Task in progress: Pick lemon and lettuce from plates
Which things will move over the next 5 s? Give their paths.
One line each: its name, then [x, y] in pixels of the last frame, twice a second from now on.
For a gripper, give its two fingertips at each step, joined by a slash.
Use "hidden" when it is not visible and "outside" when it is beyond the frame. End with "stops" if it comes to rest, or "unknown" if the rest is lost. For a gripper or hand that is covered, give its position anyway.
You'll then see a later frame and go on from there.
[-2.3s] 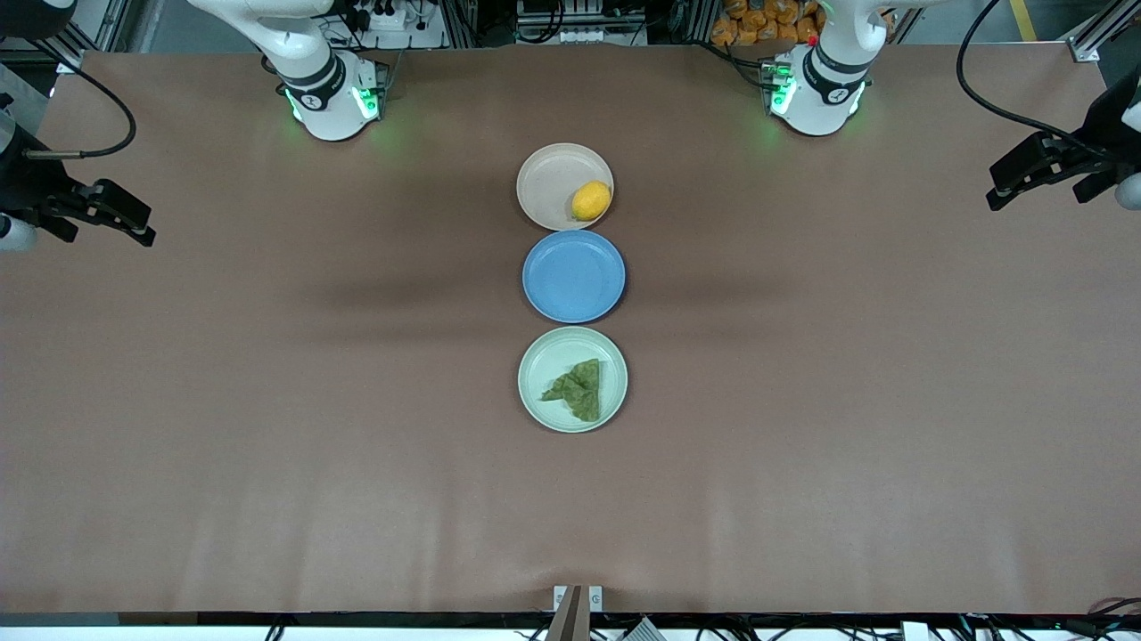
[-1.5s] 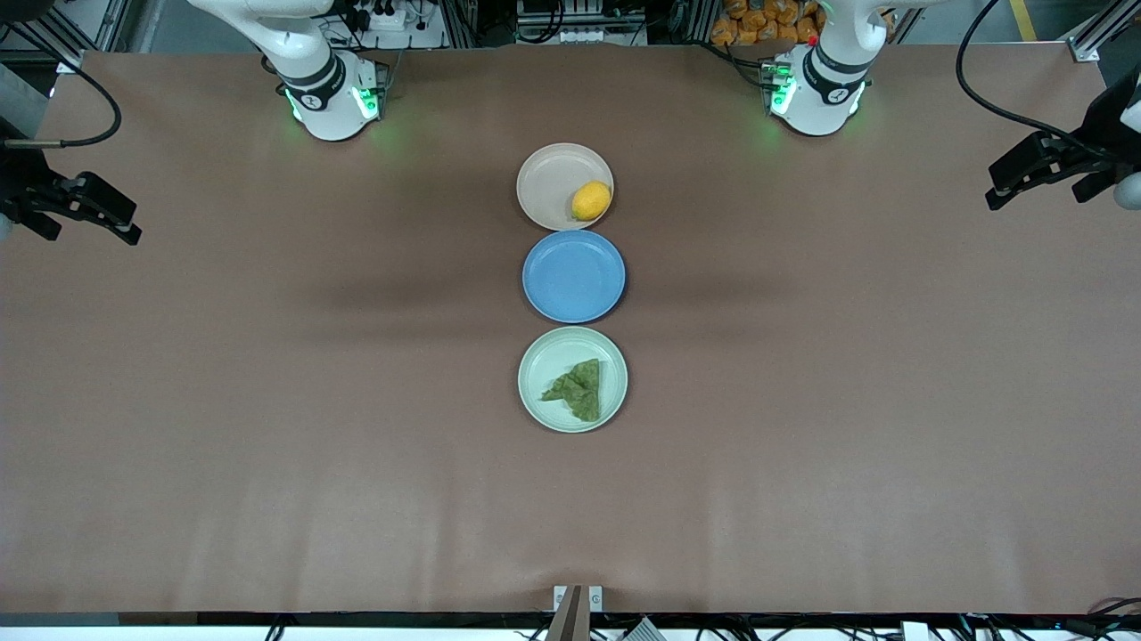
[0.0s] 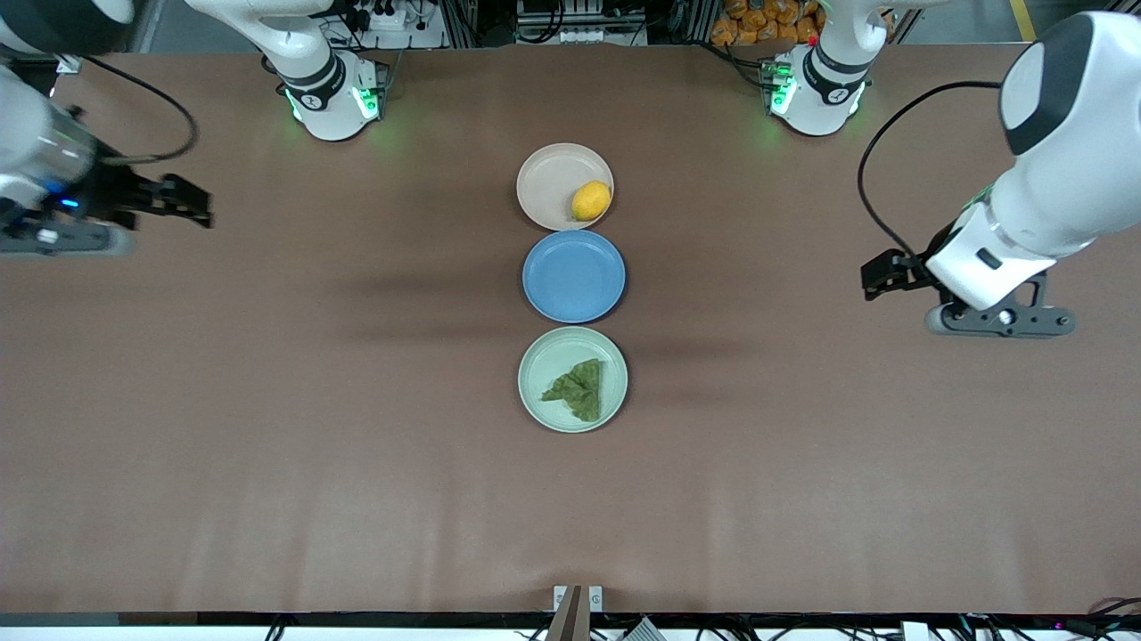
robot's left gripper: [868, 296]/[937, 299] [820, 318]/[886, 326] [777, 342]/[840, 352] [718, 350]/[776, 359] [669, 357]/[721, 362] [624, 362]/[671, 363] [597, 367]/[643, 377] [592, 373]/[636, 392] [576, 369]/[616, 388] [563, 359]/[601, 376] [569, 369]/[590, 378]
robot's right gripper: [143, 224]/[211, 221] [270, 240]/[325, 234] [324, 232]/[376, 234] [384, 218]/[433, 225] [428, 200]/[473, 217] [474, 191]/[514, 211] [518, 183]/[557, 205] [567, 186]/[601, 211] [578, 190]/[612, 214] [584, 188]/[612, 207] [588, 191]/[613, 207]

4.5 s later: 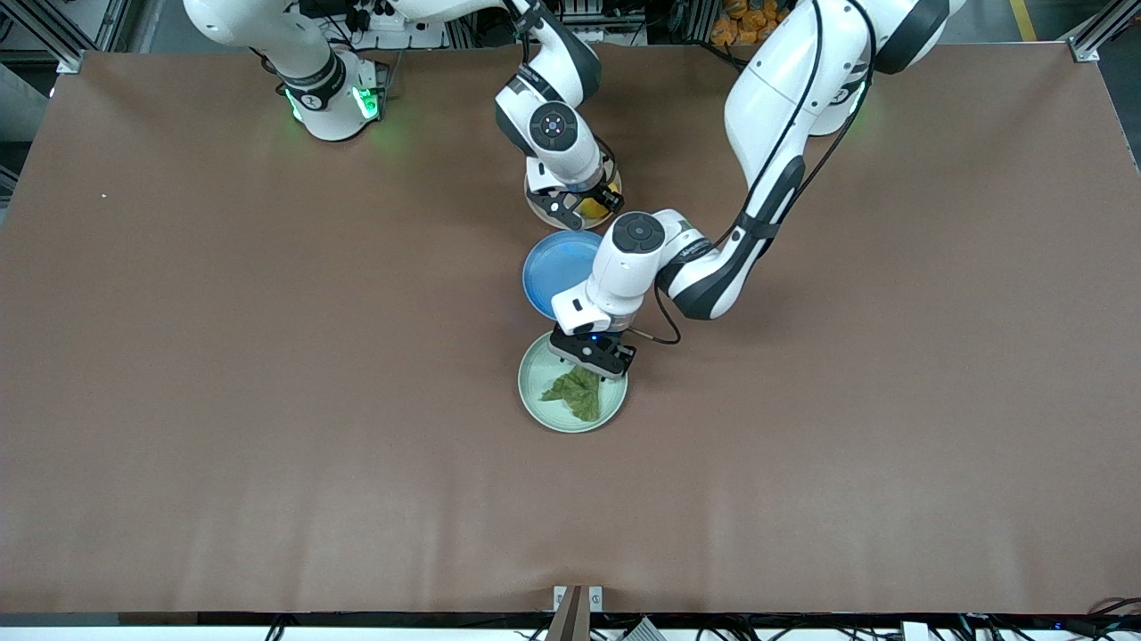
yellow lemon: [597, 203] [599, 203] [594, 205] [557, 210] [509, 224] [437, 265] [359, 311] [285, 361] [251, 410] [239, 424] [228, 425]
green lettuce leaf: [576, 390] [571, 392] [569, 390] [573, 397] [579, 402] [617, 396] [702, 382] [792, 367] [859, 358] [860, 369] [845, 370]
robot's left gripper: [562, 359]/[600, 377] [570, 369]/[589, 378] [579, 374]/[579, 374] [574, 379]/[575, 379] [577, 380]/[578, 380] [595, 378]/[596, 378] [684, 367]/[685, 367] [793, 340]/[794, 340] [888, 333]/[889, 333] [865, 353]/[866, 353] [857, 356]/[859, 356]
robot's right gripper: [586, 189]/[612, 207] [587, 191]/[612, 207] [581, 194]/[607, 210] [553, 186]/[581, 202] [499, 211]/[529, 225] [424, 254]/[456, 267] [352, 294]/[386, 305] [266, 355]/[301, 362] [224, 420]/[258, 423] [220, 410]/[266, 412] [207, 375]/[256, 377]

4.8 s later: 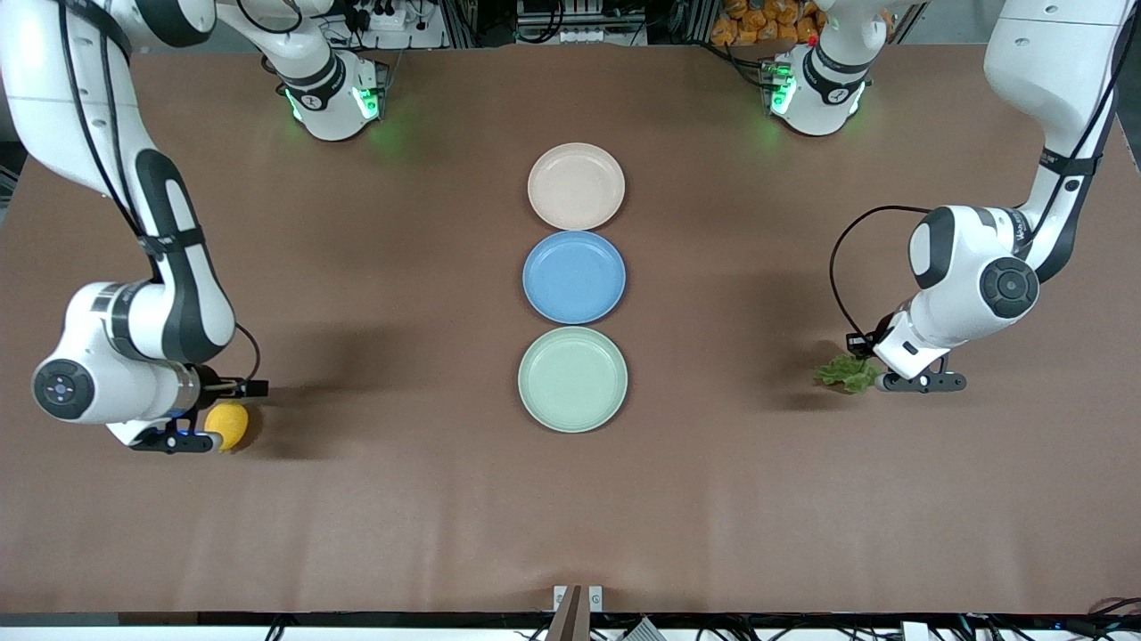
green lettuce leaf: [849, 374] [840, 362] stops
robot's left gripper: [860, 356]/[861, 356] [849, 357]/[869, 357] [863, 348]/[917, 349] [904, 335]/[966, 335] [943, 300]/[1013, 299] [961, 287]/[1035, 285] [968, 283]/[1042, 280] [964, 267]/[1040, 266] [964, 261]/[1041, 260] [967, 260]/[1044, 259] [966, 252]/[1042, 250]
robot's right gripper: [212, 387]/[261, 389] [209, 356]/[258, 357] [215, 296]/[265, 296] [202, 262]/[254, 262] [131, 236]/[192, 237] [36, 174]/[112, 174] [23, 196]/[98, 198] [23, 205]/[99, 207] [27, 215]/[102, 217] stops

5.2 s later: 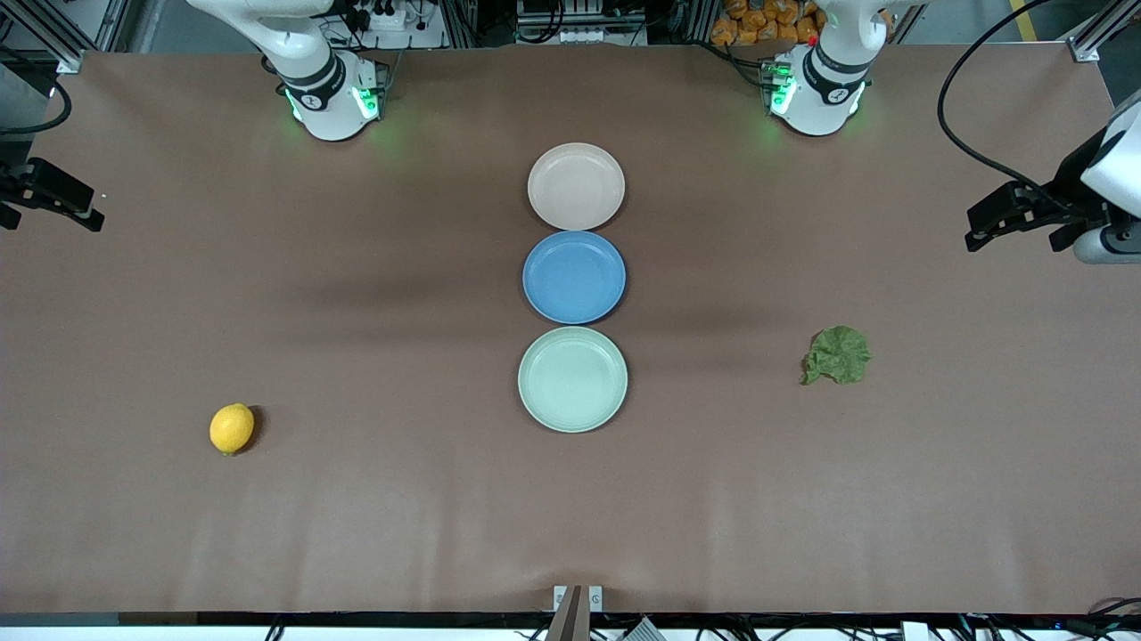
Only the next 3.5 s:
robot's right gripper: [21, 222]/[99, 224] [37, 230]/[114, 231] stops

